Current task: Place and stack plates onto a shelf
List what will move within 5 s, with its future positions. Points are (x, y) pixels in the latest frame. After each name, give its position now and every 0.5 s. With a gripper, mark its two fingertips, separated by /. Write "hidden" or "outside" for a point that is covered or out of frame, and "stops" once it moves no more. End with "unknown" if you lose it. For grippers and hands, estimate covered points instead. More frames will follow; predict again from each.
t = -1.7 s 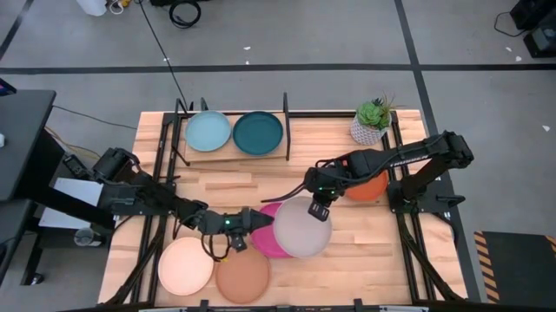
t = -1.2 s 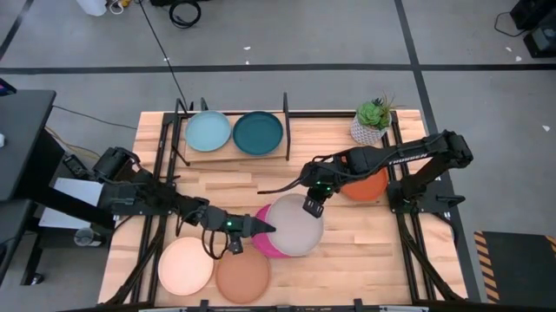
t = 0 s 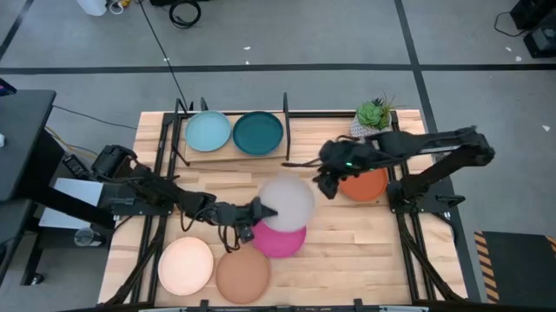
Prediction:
light grey plate: (286, 204) (250, 156) (220, 133) (208, 128) stops
robot's left gripper: (277, 213)/(276, 214) (251, 165)/(251, 167) (227, 136)/(227, 139) (219, 134)/(220, 137) (221, 147)/(224, 155) (232, 211)/(231, 218) (230, 248)/(229, 255) (239, 290)/(236, 299) (236, 305)/outside (238, 298)/(236, 307) (234, 296)/(234, 299)
robot's right gripper: (313, 182)/(317, 173) (320, 183)/(325, 173) (319, 195)/(323, 185) (317, 198)/(321, 187) (316, 199)/(320, 188) (315, 201)/(318, 190) (301, 201)/(304, 190) (293, 197)/(295, 187) (288, 194)/(291, 185) stops

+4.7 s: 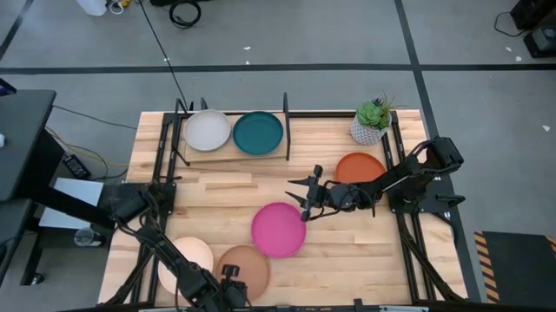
tan plate: (242, 274) (235, 260) (228, 247) (220, 224) (217, 179) (218, 152) (215, 134) (208, 126) stops
robot's left gripper: (238, 296)/(236, 305) (233, 297)/(233, 297) (230, 294)/(230, 294) (218, 250)/(218, 250) (219, 210)/(219, 210) (215, 175)/(216, 175) (222, 156)/(222, 157) (215, 143)/(215, 143) (216, 142)/(217, 144) (217, 140)/(219, 143) (224, 200)/(224, 203)

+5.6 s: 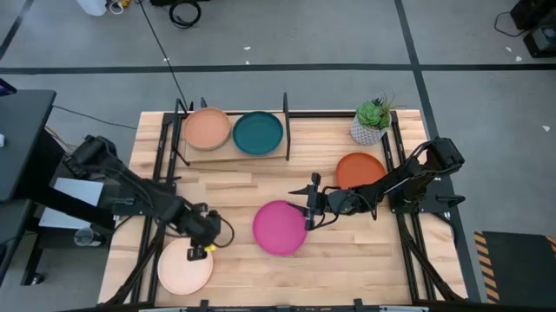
cream plate: (185, 265) (185, 271) (184, 276) (183, 274) (181, 268) (188, 270) (191, 270) (196, 270) (207, 253) (216, 220) (234, 209)
robot's left gripper: (208, 237)/(208, 241) (208, 242)/(208, 246) (206, 247)/(206, 251) (205, 250)/(203, 261) (203, 252)/(200, 260) (203, 254)/(201, 259) (207, 242)/(205, 247) (207, 245)/(207, 245) (213, 224)/(213, 224) (223, 183)/(223, 183) (235, 176)/(234, 177)

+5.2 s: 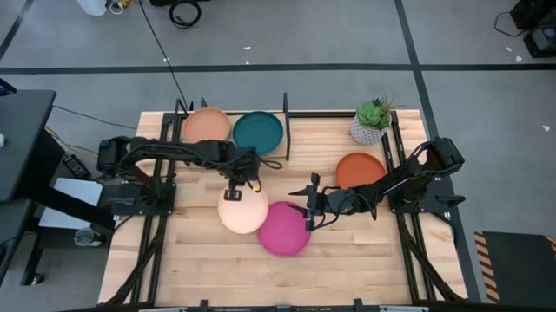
cream plate: (243, 209) (230, 202) (227, 200) (227, 198) (230, 190) (225, 154) (214, 132) (207, 128) stops
robot's left gripper: (245, 180)/(245, 181) (241, 179)/(241, 186) (238, 213)/(239, 220) (235, 217)/(237, 224) (232, 219)/(232, 220) (230, 181)/(230, 181) (219, 153)/(219, 154) (214, 146)/(214, 147) (212, 143)/(212, 144) (210, 141)/(212, 145) (239, 181)/(240, 188)

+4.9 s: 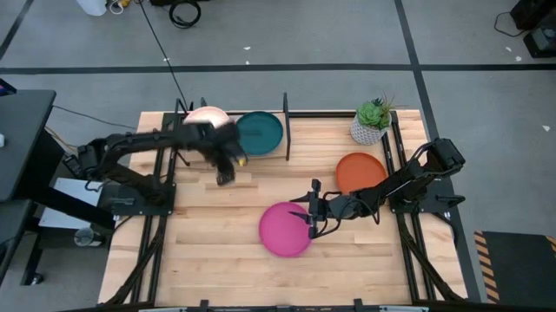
orange plate: (361, 176) (361, 176) (361, 176) (361, 176) (361, 174) (329, 178) (275, 185) (267, 163) (259, 141) (257, 131) (258, 131)
robot's left gripper: (231, 167)/(233, 174) (245, 210)/(244, 218) (256, 224)/(253, 232) (245, 222)/(242, 230) (244, 222)/(241, 229) (239, 220)/(237, 227) (235, 217)/(232, 226) (224, 202)/(222, 212) (219, 195)/(218, 204) (218, 192)/(217, 202) (217, 190)/(217, 199)
robot's right gripper: (289, 211)/(289, 202) (293, 218)/(294, 209) (312, 208)/(315, 200) (348, 197)/(354, 188) (352, 199)/(356, 191) (339, 197)/(339, 197) (289, 211)/(289, 210) (266, 181)/(266, 180) (266, 150)/(266, 149) (265, 162)/(263, 155) (280, 238)/(275, 230)

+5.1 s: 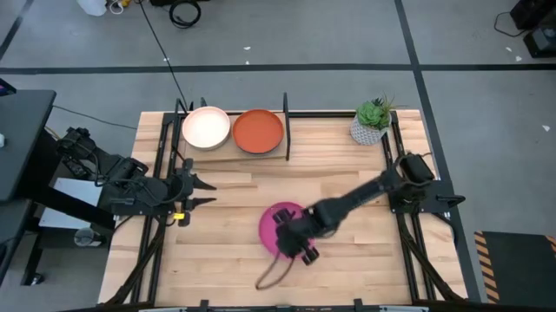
magenta plate: (286, 230) (286, 230) (284, 227) (262, 197) (250, 151) (256, 132) stops
robot's left gripper: (217, 189)/(217, 198) (217, 187)/(217, 196) (217, 188)/(217, 196) (217, 188)/(217, 196) (217, 188)/(217, 197) (217, 188)/(217, 197) (221, 190)/(221, 199) (222, 203)/(222, 211) (219, 208)/(219, 215) (210, 194)/(210, 202) (213, 203)/(212, 211)
robot's right gripper: (285, 246)/(280, 238) (301, 254)/(295, 243) (302, 248)/(299, 243) (280, 241)/(280, 240) (261, 176)/(260, 175) (264, 151)/(264, 148) (271, 169)/(270, 163) (289, 207)/(288, 202) (312, 201)/(313, 197) (331, 181)/(332, 178) (338, 179)/(338, 176)

